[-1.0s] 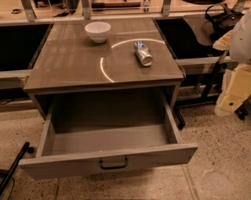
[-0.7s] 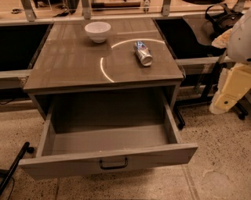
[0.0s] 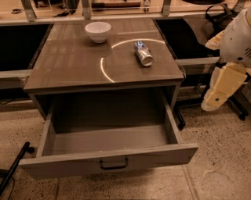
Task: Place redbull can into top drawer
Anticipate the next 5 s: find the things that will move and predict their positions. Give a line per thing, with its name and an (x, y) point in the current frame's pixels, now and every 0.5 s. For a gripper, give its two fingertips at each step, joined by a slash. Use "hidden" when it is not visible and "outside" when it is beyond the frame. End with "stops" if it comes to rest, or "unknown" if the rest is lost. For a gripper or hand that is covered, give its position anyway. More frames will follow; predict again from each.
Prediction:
blue and silver Red Bull can: (144, 54) (144, 54) (144, 54) (144, 54) (144, 54) (144, 54) (144, 54) (144, 54) (144, 54) (142, 54) (136, 55)
gripper with yellow fingers: (207, 107)/(207, 45) (191, 98)/(196, 45) (176, 89)/(186, 45) (171, 85)/(183, 44) (165, 80)/(179, 42) (151, 68)/(170, 36) (138, 64)/(158, 35) (133, 64)/(151, 37) (129, 64)/(146, 40) (128, 63)/(142, 43) (131, 62)/(137, 50)

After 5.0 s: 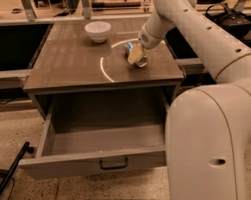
blue and silver Red Bull can: (136, 55) (128, 52) (121, 49) (118, 53) (114, 57) (111, 66) (109, 87) (112, 101) (117, 111) (120, 114) (122, 115)
gripper with yellow fingers: (131, 62)/(137, 50) (127, 59)/(131, 47) (123, 57)/(126, 44) (120, 61)/(124, 47) (118, 66)/(121, 51) (116, 76)/(119, 60) (115, 96)/(117, 80) (117, 110)/(119, 94) (121, 120)/(123, 105) (123, 122)/(125, 108) (124, 123)/(127, 110)

